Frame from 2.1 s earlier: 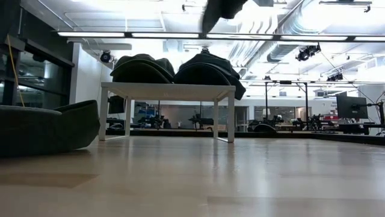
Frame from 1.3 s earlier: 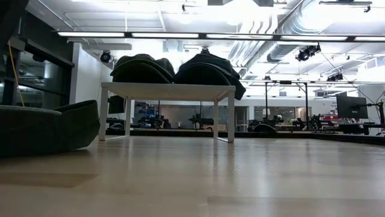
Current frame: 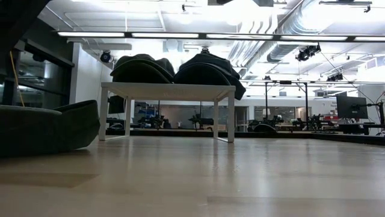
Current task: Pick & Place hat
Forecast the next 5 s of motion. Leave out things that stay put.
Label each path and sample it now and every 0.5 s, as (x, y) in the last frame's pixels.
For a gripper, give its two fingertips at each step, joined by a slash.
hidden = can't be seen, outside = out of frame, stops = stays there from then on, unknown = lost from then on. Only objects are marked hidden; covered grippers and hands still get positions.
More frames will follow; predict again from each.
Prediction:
dark navy cap: (225, 1) hidden hidden (232, 7) (248, 14) (245, 18) (244, 19) (244, 19) (246, 17) (250, 10) (225, 16)
robot's left gripper: outside outside outside outside outside (217, 7)/(217, 6) (215, 7)/(215, 6) (215, 6)/(215, 6) (214, 8)/(215, 4) (202, 0)/outside outside

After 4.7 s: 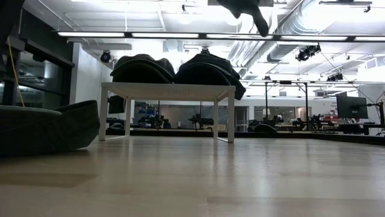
dark navy cap: (244, 8) (212, 20) (202, 30) (206, 36) (205, 45) (205, 48) (206, 50) (206, 51) stops
robot's left gripper: outside outside outside outside outside outside outside outside outside (93, 18)/(100, 14) (69, 59)/(79, 53)
robot's right gripper: outside outside outside (212, 14)/(212, 14) (207, 26)/(207, 26) (204, 30)/(206, 32) (199, 24)/(208, 30) outside/(210, 0) outside outside outside

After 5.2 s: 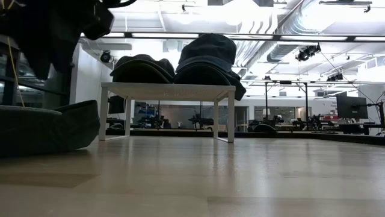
olive green cap: (47, 128) (47, 128) (42, 130) (60, 105) (112, 40) (146, 2) (160, 4) (173, 4) hidden hidden (202, 1)
robot's left gripper: (49, 72)/(65, 66) (37, 105)/(66, 97) (23, 137)/(52, 137) (35, 94)/(39, 93) outside outside outside outside outside outside outside

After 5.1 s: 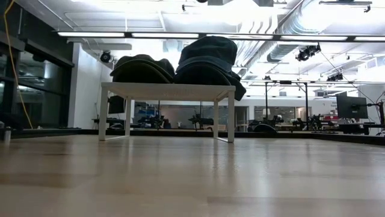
olive green cap: (202, 1) hidden hidden (208, 3) (203, 4) (212, 5) (218, 5) (232, 4) (236, 7) (232, 13) (189, 10)

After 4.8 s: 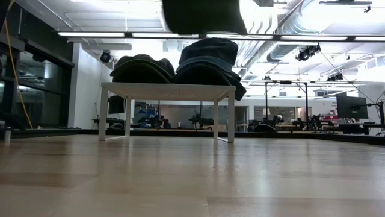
olive green cap: (203, 13) (167, 5) (148, 14) (145, 16) (144, 15) (146, 19) (146, 25) (142, 34) (144, 45) (145, 52) (146, 55)
robot's left gripper: outside outside outside outside outside outside outside (142, 6)/(142, 5) (148, 21)/(148, 21) (152, 34)/(152, 34) (151, 42)/(151, 41)

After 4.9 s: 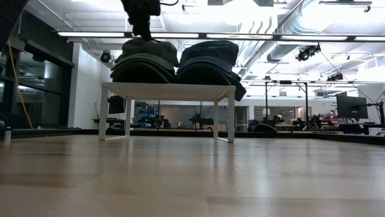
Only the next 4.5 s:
robot's left gripper: (151, 41)/(151, 41) (153, 42)/(153, 38) (151, 28)/(153, 24) (147, 4)/outside (138, 15)/outside (122, 43)/(119, 28) (118, 55)/(114, 41) (115, 61)/(112, 48) (114, 69)/(111, 57) (110, 84)/(107, 74)
robot's right gripper: outside outside outside (247, 1)/(250, 9) (267, 6)/(266, 22) (283, 33)/(277, 49) (289, 38)/(281, 54) (288, 61)/(281, 73) stops

